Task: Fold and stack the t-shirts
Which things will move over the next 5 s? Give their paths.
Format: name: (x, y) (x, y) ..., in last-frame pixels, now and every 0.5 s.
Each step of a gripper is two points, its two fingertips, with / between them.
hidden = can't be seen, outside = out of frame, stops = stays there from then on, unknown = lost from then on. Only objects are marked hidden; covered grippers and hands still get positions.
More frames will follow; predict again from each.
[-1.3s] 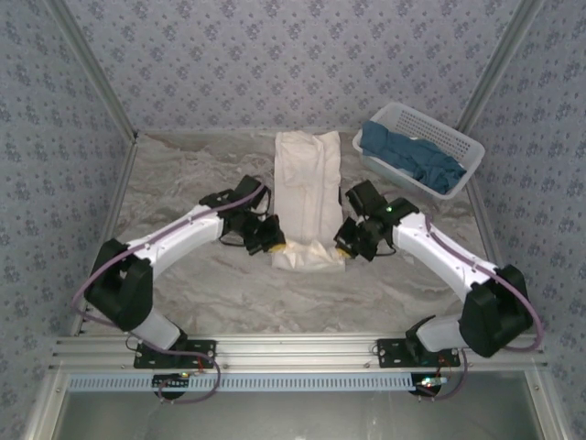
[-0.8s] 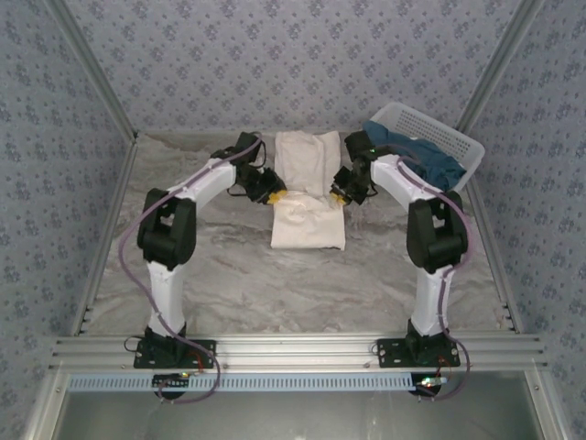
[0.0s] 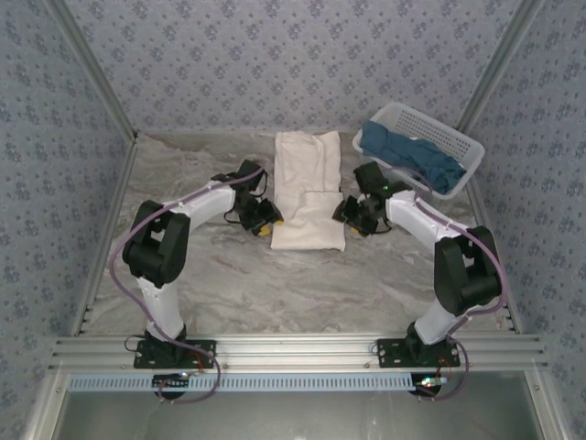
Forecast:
white t-shirt with black print: (308, 191) (308, 191) (309, 189) (305, 216) (302, 237) (301, 236) (299, 235) (299, 235) (299, 235) (297, 232) (279, 216)
robot's left gripper: (269, 231)/(279, 224) (269, 249)/(279, 241) (279, 243)/(279, 243) (276, 249)/(276, 249) (264, 270)/(264, 270) (265, 226)/(265, 226) (262, 203)/(269, 195) (268, 246)/(279, 235) (298, 280)/(308, 266) (302, 274)/(307, 259) (284, 249)/(285, 242)
robot's right gripper: (338, 220)/(352, 228) (335, 242)/(347, 251) (338, 243)/(339, 243) (339, 245)/(340, 245) (345, 272)/(346, 272) (338, 228)/(338, 228) (327, 192)/(339, 202) (337, 222)/(349, 230) (336, 233)/(347, 244) (328, 224)/(334, 229) (301, 210)/(309, 216)

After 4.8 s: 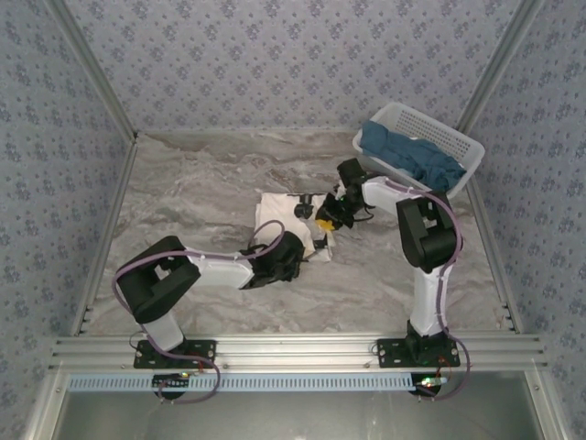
white t-shirt with black print: (294, 227) (258, 198) (227, 173) (216, 165) (205, 157) stops
robot's left gripper: (299, 261)/(301, 252) (256, 232)/(255, 226) (210, 200)/(209, 195) (200, 187)/(198, 176) (211, 167)/(211, 158) (224, 178)/(226, 170) (208, 158)/(222, 132) (143, 226)/(173, 207) (149, 241)/(179, 228) (153, 222)/(183, 213) (158, 212)/(189, 205)
robot's right gripper: (317, 223)/(322, 226) (307, 183)/(319, 191) (340, 206)/(352, 215) (345, 216)/(358, 226) (346, 219)/(359, 229) (349, 222)/(361, 232) (353, 201)/(376, 218) (393, 187)/(426, 201) (395, 222)/(428, 227) (396, 217)/(427, 222) (398, 206)/(430, 211)

